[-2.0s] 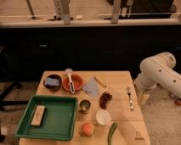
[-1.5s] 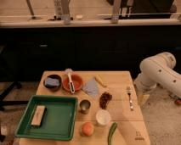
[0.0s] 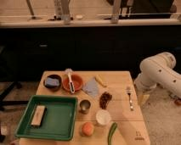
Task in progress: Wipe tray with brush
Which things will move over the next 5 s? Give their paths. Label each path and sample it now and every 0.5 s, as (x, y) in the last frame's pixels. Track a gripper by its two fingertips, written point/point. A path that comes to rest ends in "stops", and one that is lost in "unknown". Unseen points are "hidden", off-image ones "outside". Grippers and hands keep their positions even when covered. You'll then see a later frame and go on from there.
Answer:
robot's right gripper: (139, 104)/(134, 84) (139, 104)/(134, 84) (139, 104)/(134, 84) (139, 104)/(134, 84) (139, 104)/(134, 84) (139, 104)/(134, 84) (135, 103)/(137, 84) (128, 102)/(131, 83) (116, 98)/(120, 80) (115, 97)/(120, 80) (113, 97)/(119, 80)

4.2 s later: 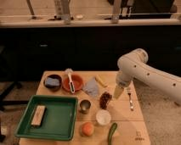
robot's right gripper: (115, 97)/(120, 80) (115, 97)/(120, 80) (109, 96)/(117, 80) (102, 93)/(113, 79) (93, 91)/(105, 78) (91, 91)/(103, 78) (91, 91)/(103, 78) (88, 91)/(101, 80) (82, 89)/(95, 79) (74, 89)/(87, 79) (66, 90)/(80, 80)

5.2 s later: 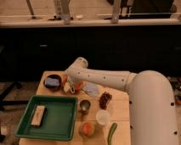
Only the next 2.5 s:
red bowl: (73, 84) (73, 84) (73, 84) (73, 83) (74, 82) (77, 81)
robot's right gripper: (65, 90)/(78, 80) (64, 89)/(77, 79) (65, 89)/(78, 79) (66, 89)/(78, 81) (70, 87)/(74, 84) (73, 85)/(74, 85)

